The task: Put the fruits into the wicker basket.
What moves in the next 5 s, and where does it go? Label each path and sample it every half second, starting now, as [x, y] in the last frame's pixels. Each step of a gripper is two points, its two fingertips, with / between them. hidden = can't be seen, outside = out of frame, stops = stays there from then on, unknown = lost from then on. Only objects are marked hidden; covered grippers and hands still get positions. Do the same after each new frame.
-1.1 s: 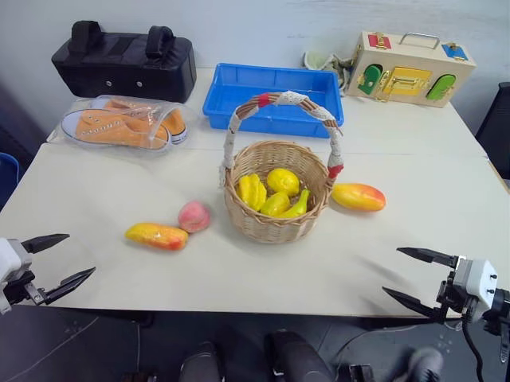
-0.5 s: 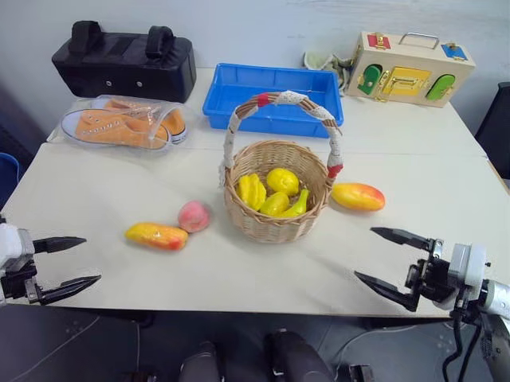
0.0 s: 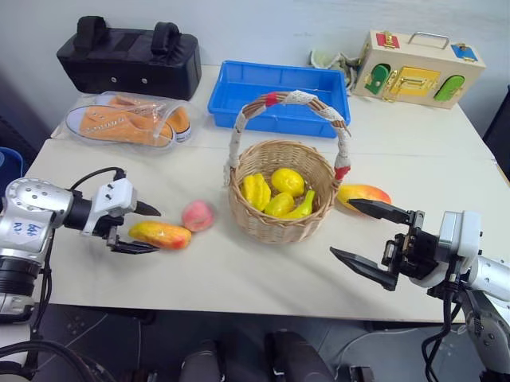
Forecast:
slender yellow-red mango: [160, 235] [163, 230] [257, 178] [280, 179] [284, 190] [282, 197] [283, 197] [282, 197] [278, 196] [272, 195] [271, 195]
pink peach: [198, 216] [198, 216] [198, 216] [200, 215] [205, 213] [205, 210] [218, 187] [256, 161] [274, 167] [270, 169] [269, 168]
yellow lemon: [288, 182] [288, 182] [288, 182] [290, 183] [294, 184] [292, 184] [294, 184] [293, 185] [292, 185] [297, 187] [296, 186]
left gripper: [161, 214]/[159, 249] [161, 220]/[161, 243] [251, 168]/[257, 196] [239, 164]/[247, 195] [180, 174]/[190, 207] [194, 171]/[200, 205] [221, 161]/[225, 194] [270, 139]/[274, 176] [284, 146]/[290, 192] [237, 172]/[238, 218] [199, 198]/[200, 240]
right gripper: [347, 201]/[329, 247] [364, 205]/[339, 244] [389, 205]/[356, 233] [382, 205]/[350, 237] [364, 205]/[340, 245] [353, 204]/[332, 245] [360, 203]/[336, 243] [366, 203]/[339, 241] [386, 209]/[355, 243] [446, 230]/[412, 253] [366, 168]/[353, 196]

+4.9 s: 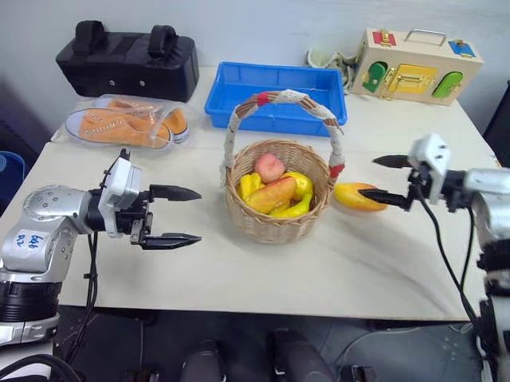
slender yellow-red mango: [271, 195] [269, 195] [263, 193] [267, 196] [275, 200] [270, 200] [273, 201] [357, 199] [399, 182] [409, 178] [405, 177]
plump yellow-red mango: [360, 197] [354, 199] [339, 205] [272, 157] [282, 174] [277, 174] [280, 175] [369, 178] [425, 173] [435, 173] [430, 172]
wicker basket: [279, 186] [276, 186] [269, 185] [273, 185] [285, 185] [280, 185] [284, 187] [371, 190] [418, 181] [425, 178] [420, 177]
yellow starfruit: [250, 189] [248, 189] [243, 189] [246, 189] [255, 189] [250, 189] [253, 190] [338, 186] [389, 171] [397, 169] [392, 169]
yellow lemon: [296, 186] [294, 186] [288, 185] [293, 187] [307, 190] [302, 190] [305, 192] [389, 204] [436, 200] [444, 195] [439, 193]
yellow banana: [295, 208] [292, 208] [286, 207] [291, 209] [297, 212] [292, 211] [296, 213] [371, 217] [417, 204] [429, 200] [420, 197]
left gripper: [202, 197]/[202, 238] [195, 200]/[199, 241] [198, 195]/[203, 237] [194, 190]/[202, 230] [198, 185]/[206, 224] [202, 177]/[209, 218] [206, 180]/[211, 220] [217, 173]/[222, 213] [220, 173]/[224, 213] [204, 184]/[210, 222] [157, 228]/[168, 263]
right gripper: [372, 161]/[357, 190] [348, 183]/[341, 211] [335, 181]/[331, 219] [274, 132]/[248, 166] [306, 183]/[290, 223] [358, 166]/[341, 200] [309, 162]/[304, 180] [408, 176]/[403, 183] [459, 172]/[441, 184] [465, 181]/[434, 205] [390, 242]/[378, 284]

